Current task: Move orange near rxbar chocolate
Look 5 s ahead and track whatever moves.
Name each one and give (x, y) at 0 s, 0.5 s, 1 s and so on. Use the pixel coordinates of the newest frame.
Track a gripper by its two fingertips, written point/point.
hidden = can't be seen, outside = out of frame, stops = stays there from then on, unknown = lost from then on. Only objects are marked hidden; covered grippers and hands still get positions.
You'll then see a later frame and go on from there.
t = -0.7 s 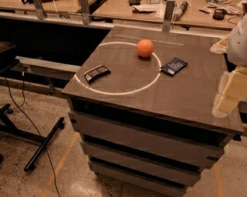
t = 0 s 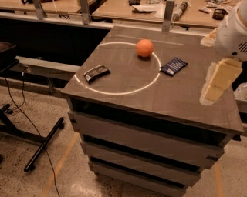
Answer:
robot gripper: (205, 103)/(202, 43) (186, 83)/(188, 31) (167, 63)/(174, 18) (165, 62)/(174, 18) (161, 57)/(170, 22) (155, 49)/(163, 27) (148, 49)/(156, 33) (140, 52)/(148, 38) (137, 55)/(145, 43) (138, 56)/(143, 46) (137, 56)/(142, 46)

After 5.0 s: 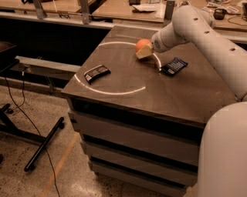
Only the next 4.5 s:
orange: (144, 48) (135, 45) (129, 45) (128, 49) (131, 55) (133, 58) (133, 59) stops
robot gripper: (137, 56)/(142, 46) (130, 54)/(135, 43) (125, 55)/(130, 43) (123, 58)/(128, 46) (126, 65)/(131, 53) (127, 68)/(132, 56) (125, 70)/(134, 54) (124, 71)/(135, 51) (134, 68)/(144, 45) (144, 65)/(153, 40)

